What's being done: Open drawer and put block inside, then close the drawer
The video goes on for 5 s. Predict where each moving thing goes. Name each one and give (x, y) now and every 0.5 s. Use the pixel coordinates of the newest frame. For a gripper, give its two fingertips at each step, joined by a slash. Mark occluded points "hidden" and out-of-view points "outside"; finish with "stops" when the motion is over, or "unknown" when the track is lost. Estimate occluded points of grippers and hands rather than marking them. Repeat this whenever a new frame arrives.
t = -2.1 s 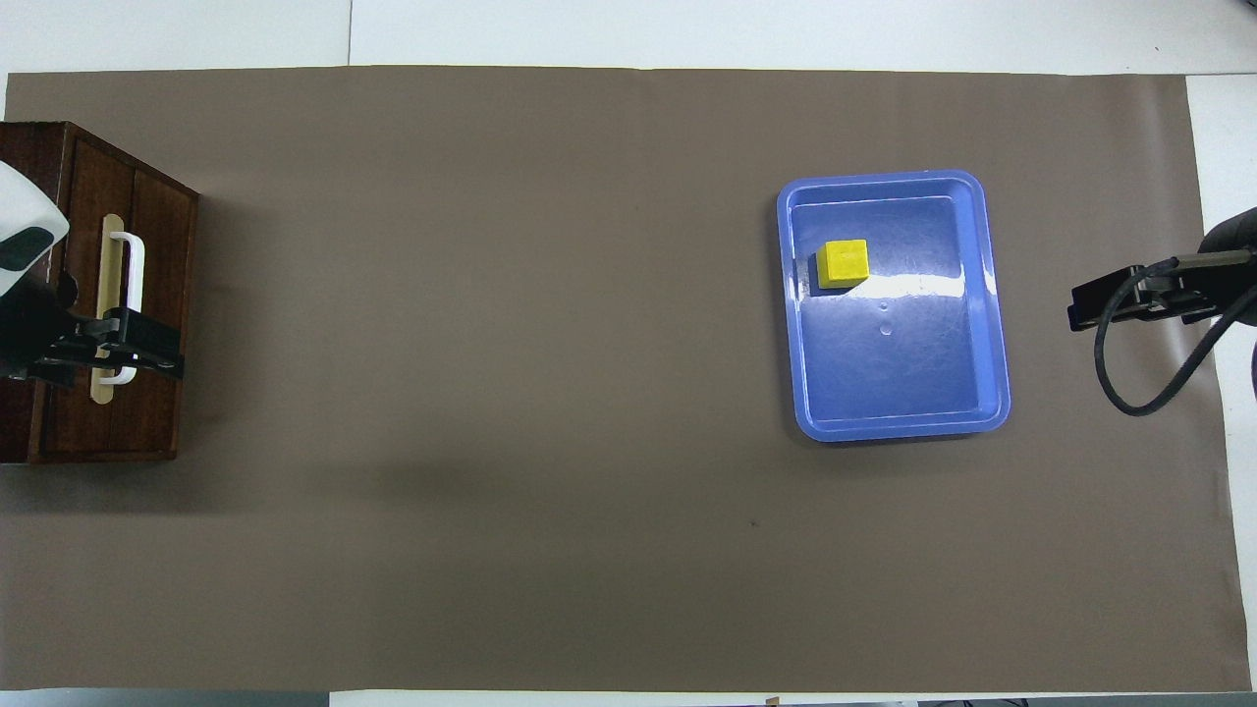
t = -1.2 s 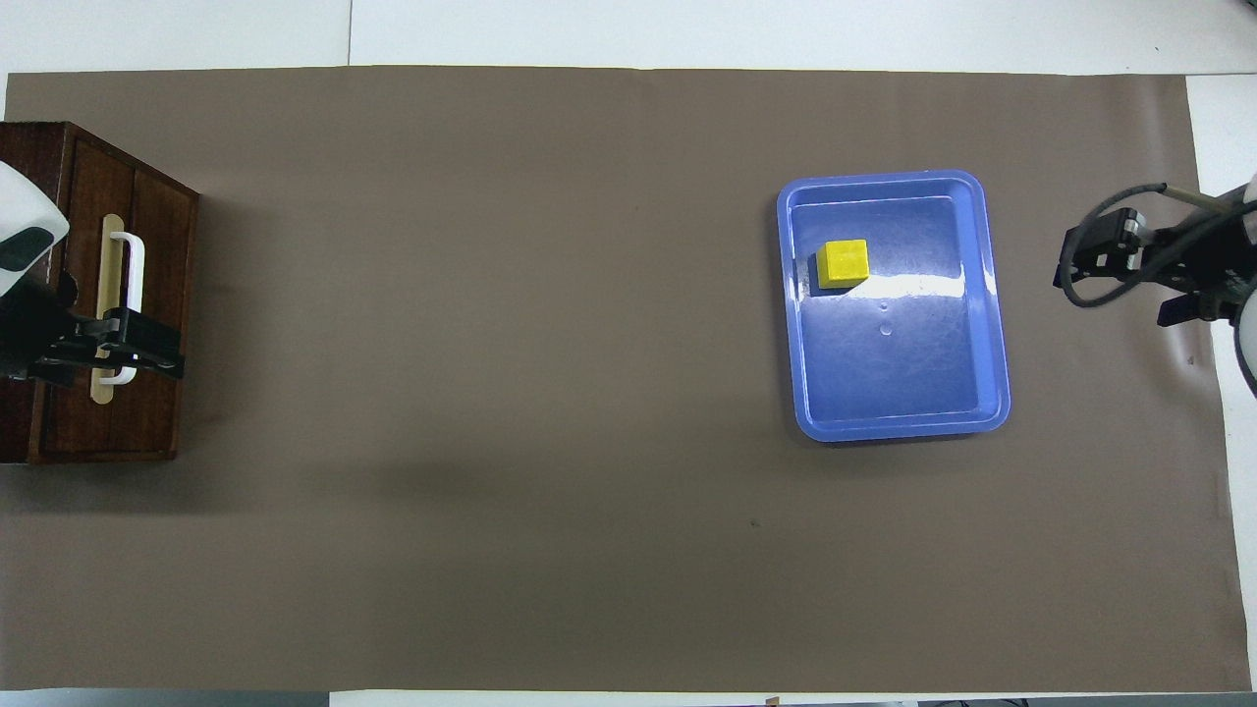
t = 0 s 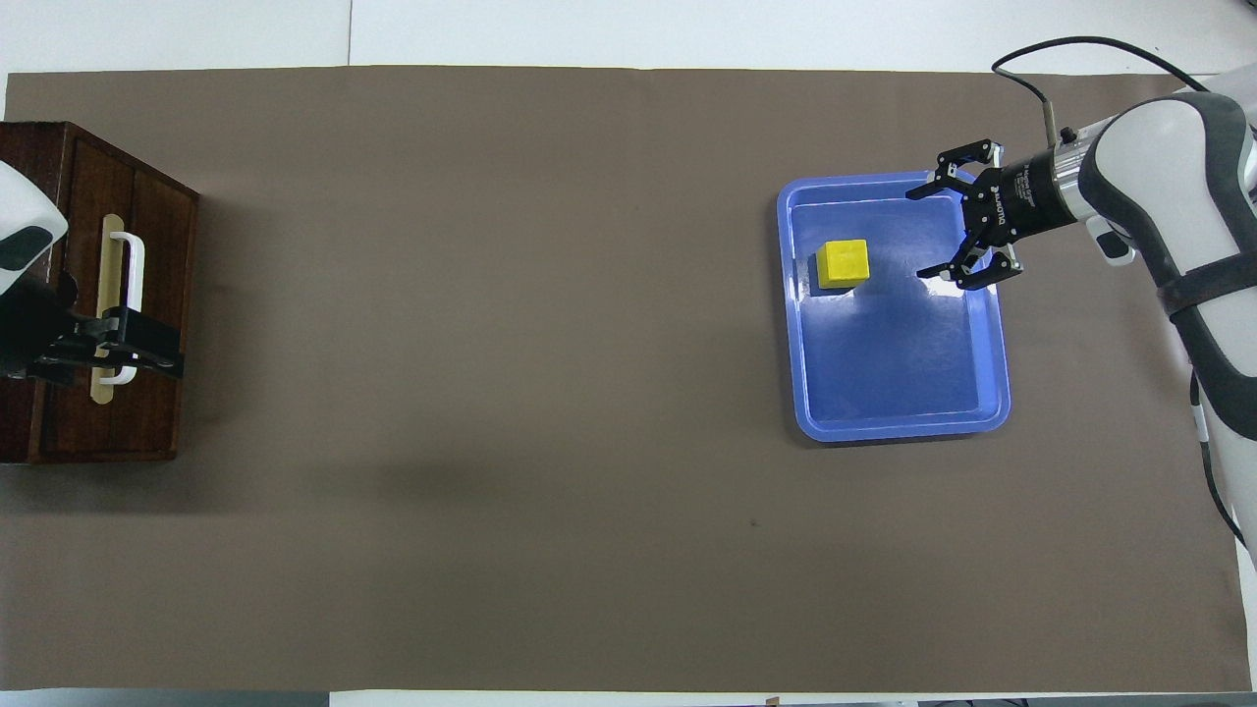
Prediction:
yellow block: (843, 263) (843, 263) (843, 263) (843, 263) (843, 264) (842, 272) (841, 269) (838, 257) (770, 255) (695, 271) (647, 286)
wooden drawer with white handle: (96, 302) (96, 302) (96, 302) (96, 302) (96, 302) (102, 302) (119, 300) (138, 298) stops
robot's left gripper: (175, 366)/(70, 375) (154, 326)/(41, 328) (203, 306)/(100, 289) (200, 293)/(106, 270) (200, 294)/(111, 268) (217, 296)/(131, 273) (281, 285)/(196, 270) (328, 283)/(245, 274) (341, 281)/(260, 274) (333, 252)/(246, 258) (392, 228)/(335, 289)
robot's right gripper: (920, 270)/(910, 198) (891, 290)/(885, 221) (874, 302)/(872, 235) (867, 306)/(864, 239) (860, 308)/(857, 242) (854, 298)/(851, 255) (854, 297)/(850, 257) (855, 277)/(850, 235) (783, 278)/(772, 236) (705, 297)/(694, 255) (668, 307)/(655, 266)

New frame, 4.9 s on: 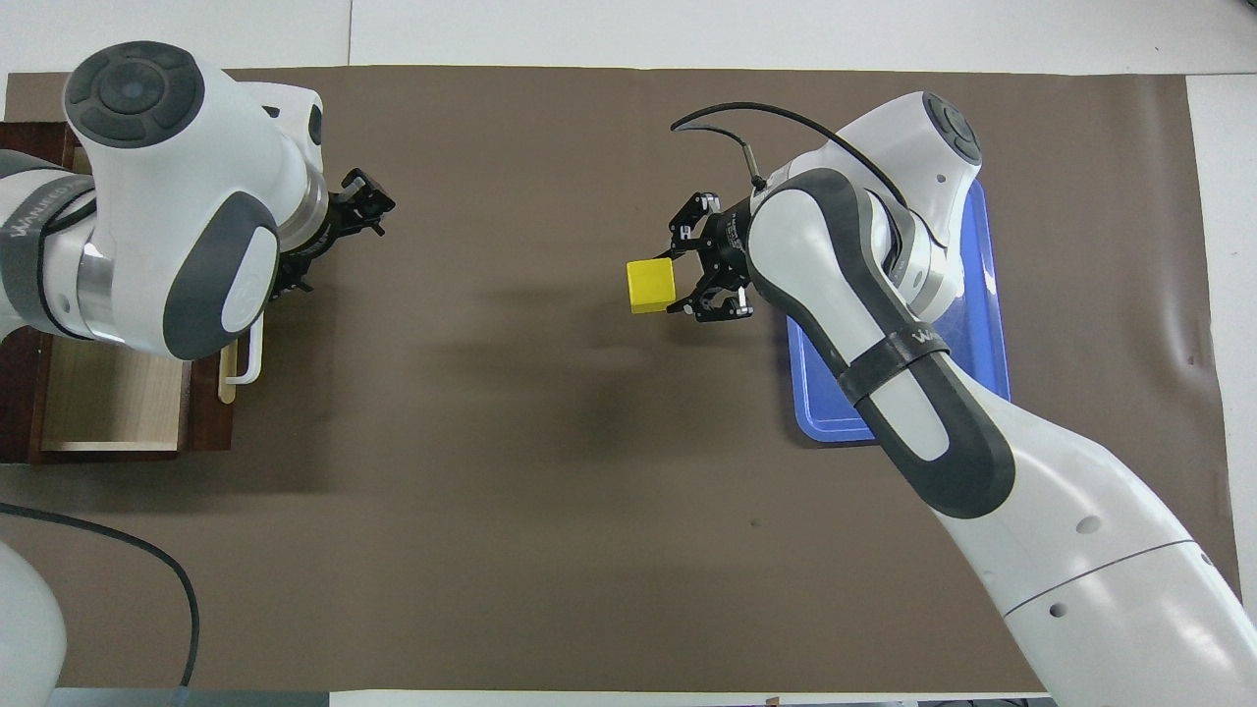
yellow block: (650, 285) (630, 296) (617, 302) (617, 302) (617, 302) hidden hidden hidden (562, 293) (486, 282) (226, 257)
robot's left gripper: (375, 228)/(310, 281) (467, 240)/(459, 320) (573, 274)/(589, 346) (592, 260)/(607, 333) (595, 259)/(610, 332) (607, 277)/(619, 339) (607, 282)/(615, 325) (608, 278)/(616, 322) (577, 275)/(587, 320) (434, 254)/(441, 304) (187, 225)/(188, 280)
robot's right gripper: (672, 305)/(659, 263) (646, 318)/(633, 277) (639, 322)/(627, 281) (638, 320)/(626, 278) (639, 319)/(627, 278) (639, 319)/(627, 278) (638, 320)/(626, 279) (641, 316)/(630, 275) (693, 292)/(681, 227) (805, 275)/(783, 198) (946, 286)/(885, 218)

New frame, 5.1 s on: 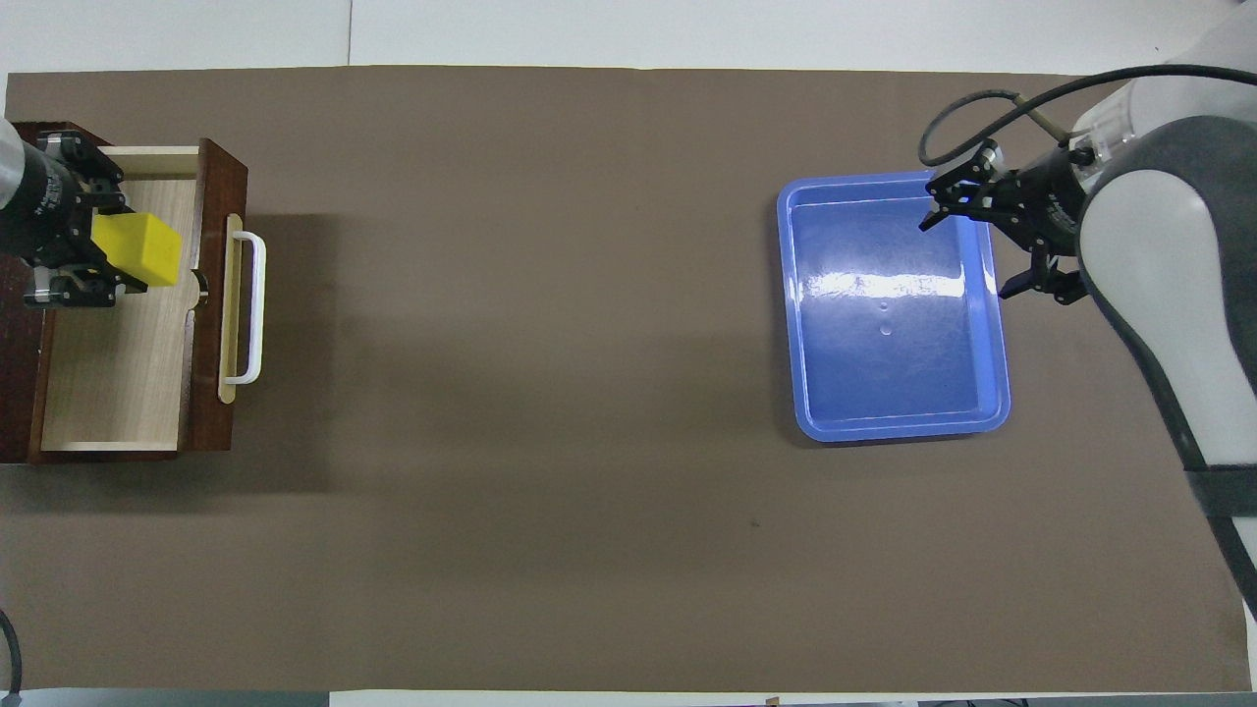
yellow block: (141, 249) (107, 278) (150, 313) (153, 326) (153, 328) (151, 328) (151, 328) (149, 328) (132, 329) hidden hidden
wooden drawer with white handle: (147, 298) (147, 298) (147, 298) (147, 298) (147, 298) (147, 298) (147, 298) (147, 298) (139, 300) (121, 301) (98, 302)
robot's left gripper: (136, 229)/(135, 284) (107, 257)/(100, 308) (150, 294)/(143, 341) (158, 305)/(152, 352) (159, 306)/(153, 354) (130, 253)/(120, 338) (254, 239)/(241, 321) (248, 257)/(236, 335) (200, 252)/(190, 332) (141, 249)/(136, 329) (96, 253)/(91, 333)
robot's right gripper: (1003, 285)/(931, 224) (1146, 306)/(1039, 285) (1162, 313)/(1056, 307) (1158, 314)/(1054, 312) (1166, 317)/(1061, 315) stops

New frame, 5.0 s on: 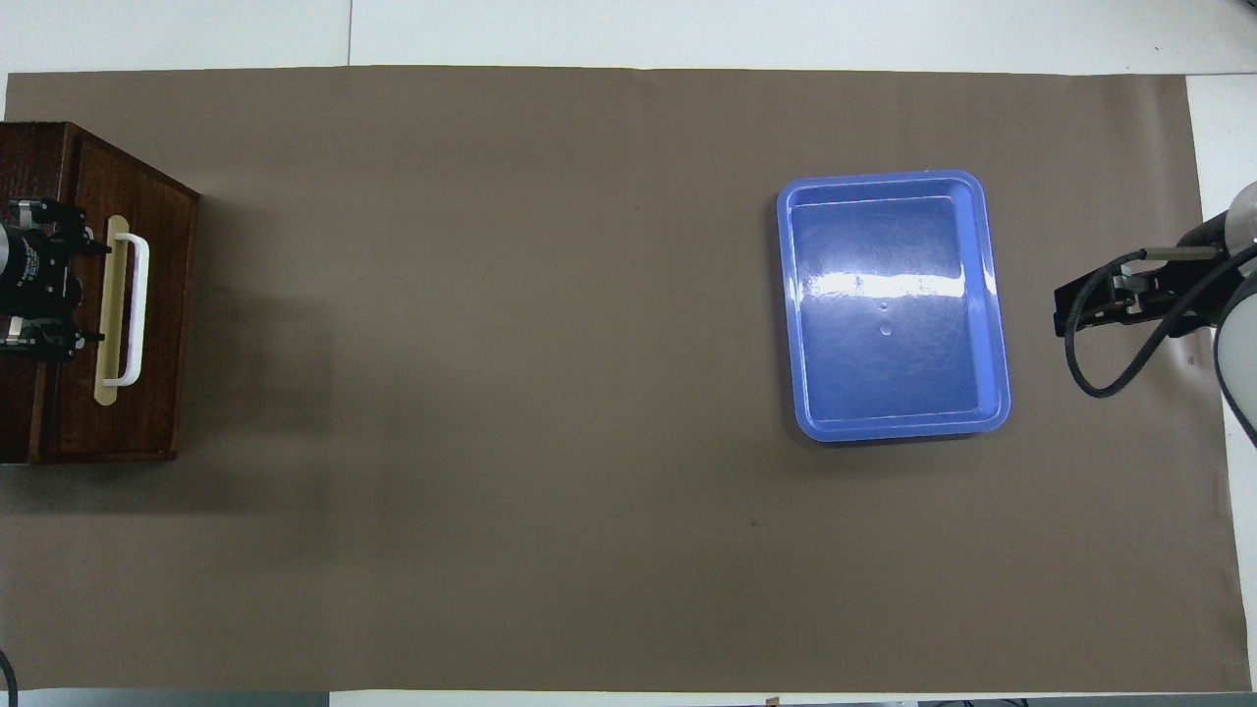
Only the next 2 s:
robot's left gripper: (97, 253)/(91, 333) (85, 253)/(74, 335) (108, 270)/(38, 344) (166, 317)/(67, 352) (160, 336)/(57, 347)

